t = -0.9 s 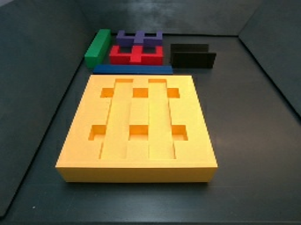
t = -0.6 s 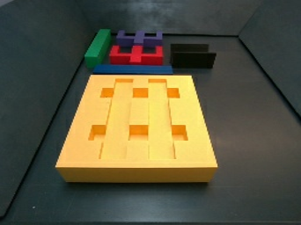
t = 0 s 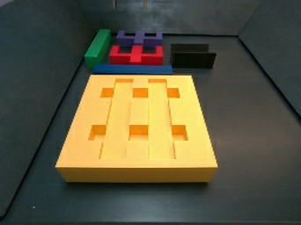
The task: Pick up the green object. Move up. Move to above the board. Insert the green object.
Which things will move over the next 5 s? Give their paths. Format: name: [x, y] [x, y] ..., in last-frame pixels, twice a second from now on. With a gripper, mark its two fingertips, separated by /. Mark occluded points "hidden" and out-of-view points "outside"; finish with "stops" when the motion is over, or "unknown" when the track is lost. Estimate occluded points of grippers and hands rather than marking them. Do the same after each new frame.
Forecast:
robot gripper: [115, 8]/[145, 8] [102, 23]/[131, 24] [91, 36]/[119, 37] [89, 43]/[116, 44] [90, 46]/[113, 47] [92, 47]/[111, 48] [94, 48]/[108, 49] [94, 49]/[109, 50] [95, 46]/[110, 47] [96, 45]/[111, 46] outside

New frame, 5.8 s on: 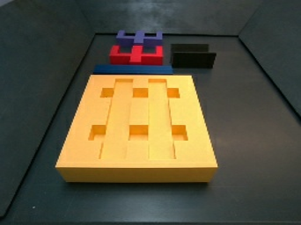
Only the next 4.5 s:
green rectangular block: hidden hidden hidden [138, 1] [129, 34] [118, 67] [113, 93] [114, 108] [115, 114] [118, 115]
robot gripper: outside outside outside outside outside [106, 65]/[135, 67] [103, 90]/[130, 91] [104, 104]/[129, 105] [105, 109]/[130, 110] [108, 111]/[132, 112]

